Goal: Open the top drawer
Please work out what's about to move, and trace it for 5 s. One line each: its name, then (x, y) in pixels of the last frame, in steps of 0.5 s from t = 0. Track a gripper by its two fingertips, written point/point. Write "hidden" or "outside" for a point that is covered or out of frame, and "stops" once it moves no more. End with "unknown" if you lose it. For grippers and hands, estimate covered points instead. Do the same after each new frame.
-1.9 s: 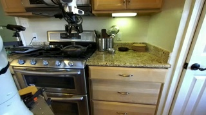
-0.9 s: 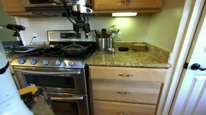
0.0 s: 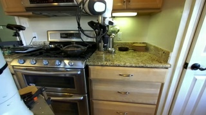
gripper: (105, 48)/(101, 43) (108, 53)/(105, 48) (108, 54)/(105, 49) (113, 63)/(111, 58) (124, 66)/(122, 61) (125, 66)/(123, 62) (128, 74)/(127, 69) (129, 77)/(128, 72) (128, 80)/(126, 75) (130, 82)/(128, 75) (127, 80)/(126, 73)

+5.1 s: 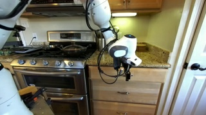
gripper: (127, 81)/(126, 73) (127, 80)/(125, 73) (127, 80)/(125, 73) (129, 82)/(128, 75) (129, 82)/(128, 75) (128, 82)/(127, 76) (128, 78)/(127, 76) (128, 77)/(127, 76) (128, 77)/(128, 77) (130, 83)/(130, 82) (129, 86)/(129, 85)

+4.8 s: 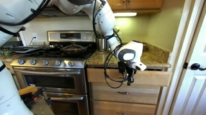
wooden drawer with metal handle: (129, 76) (129, 76) (129, 76) (129, 76) (129, 76) (129, 76) (129, 76) (129, 76) (129, 76) (129, 78) (131, 82)
gripper: (129, 85)/(129, 85) (131, 93)/(130, 91) (131, 98)/(127, 92) (130, 82)/(126, 74) (127, 68)/(125, 61) (128, 70)/(126, 64) (130, 76)/(128, 69) (131, 78)/(128, 71) (130, 79)/(128, 72) (130, 83)/(128, 76) (132, 91)/(130, 84)

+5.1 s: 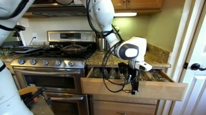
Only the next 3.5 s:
wooden drawer with metal handle: (132, 83) (134, 89) (135, 92) (136, 95) (137, 97) stops
gripper: (133, 94)/(130, 86) (137, 105)/(133, 96) (137, 113)/(133, 101) outside/(135, 108) outside/(134, 110) (134, 106)/(130, 94) (133, 88)/(129, 78) (131, 81)/(128, 72)

